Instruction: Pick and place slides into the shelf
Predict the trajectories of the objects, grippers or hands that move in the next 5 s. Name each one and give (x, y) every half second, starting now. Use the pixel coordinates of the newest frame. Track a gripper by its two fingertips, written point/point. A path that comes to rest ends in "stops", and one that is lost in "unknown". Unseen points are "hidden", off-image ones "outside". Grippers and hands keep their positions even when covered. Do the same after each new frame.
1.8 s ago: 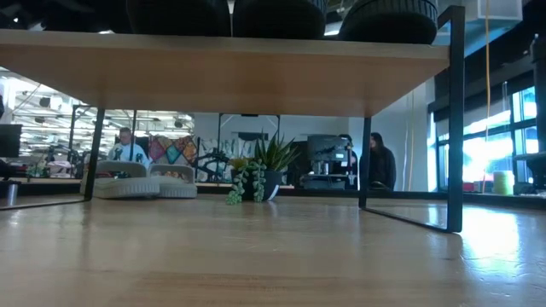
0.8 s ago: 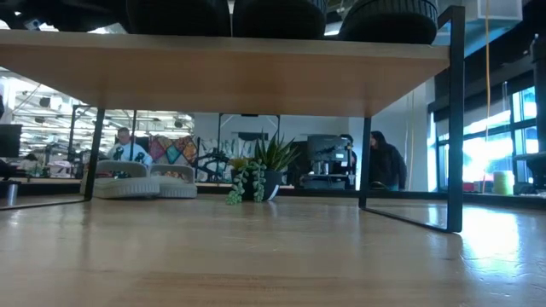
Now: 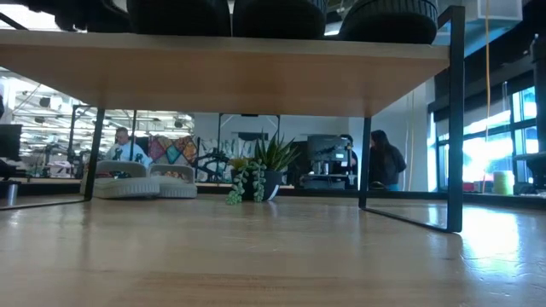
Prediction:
black slide sandal: (107, 9) (121, 9) (118, 10) (119, 13) (117, 13) (114, 13) (114, 14) (109, 15) (104, 16) stops
black slide sandal: (389, 19) (389, 19) (388, 19) (385, 20) (381, 20) (375, 20) (382, 20) stops
left gripper: (92, 19)/(118, 15) (104, 12)/(128, 9) (102, 11)/(126, 8) (102, 14)/(126, 10) (99, 14)/(123, 10) (96, 15)/(120, 12) (96, 15)/(121, 12) outside outside outside outside

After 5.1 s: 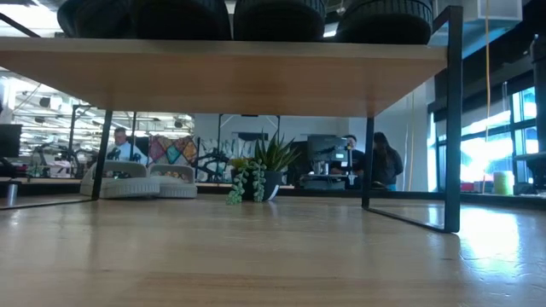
black slide sandal: (103, 16) (103, 16) (103, 16) (103, 16) (103, 16) (103, 16) (103, 16) (103, 16) (84, 17) (64, 17) (55, 17)
black slide sandal: (182, 14) (182, 14) (182, 14) (182, 14) (182, 14) (182, 14) (182, 14) (182, 14) (177, 15) (173, 16) (171, 16)
black slide sandal: (385, 20) (385, 20) (385, 20) (385, 20) (385, 20) (385, 20) (385, 20) (385, 20) (380, 20) (374, 20) (372, 20)

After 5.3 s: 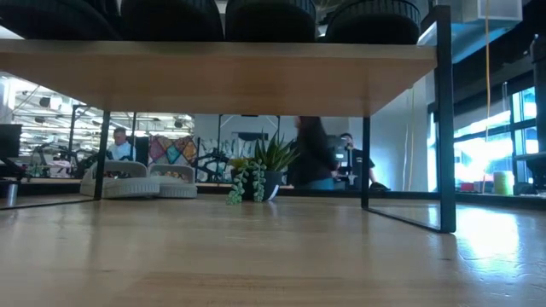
black slide sandal: (270, 18) (274, 18) (275, 18) (276, 18) (277, 18) (277, 18) (277, 18) (277, 18) (277, 18) (279, 17) (283, 15)
black slide sandal: (374, 20) (376, 20) (378, 20) (379, 20) (381, 20) (381, 20) (381, 20) (381, 20) (381, 20) (382, 20) (387, 18)
left gripper: (118, 39)/(131, 39) (117, 38)/(131, 38) outside outside outside outside outside outside outside (129, 23)/(147, 23) (123, 34)/(143, 34)

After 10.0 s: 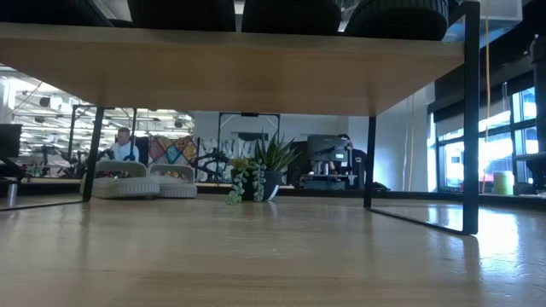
black slide sandal: (182, 6) (175, 6) (168, 7) (160, 7) stops
left gripper: outside outside outside outside outside outside outside (118, 27)/(135, 27) (115, 30)/(132, 30) (112, 33)/(129, 33) (109, 36)/(126, 36)
right gripper: outside outside outside outside outside outside outside (336, 19)/(352, 19) (335, 24)/(350, 24) (334, 30)/(349, 30) (333, 36)/(348, 36)

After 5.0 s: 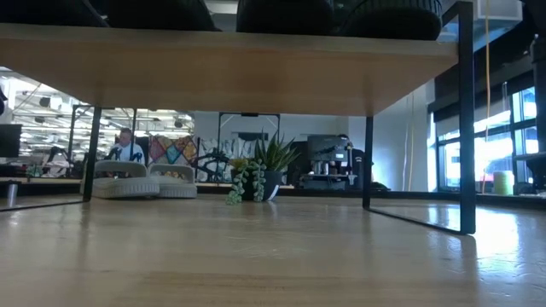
black slide sandal: (392, 14) (392, 14) (394, 12) (397, 9) (400, 4) stops
wooden shelf with black metal frame: (230, 89) (230, 89) (232, 89) (236, 87) (241, 85) stops
left gripper: (109, 36)/(126, 36) (109, 36)/(126, 36) (109, 36)/(126, 36) (108, 35)/(125, 35) (107, 33)/(124, 33) (106, 32)/(123, 32) (106, 32)/(123, 32) (106, 32)/(123, 32) (136, 64)/(146, 64) (171, 136)/(177, 136) (162, 156)/(169, 156)

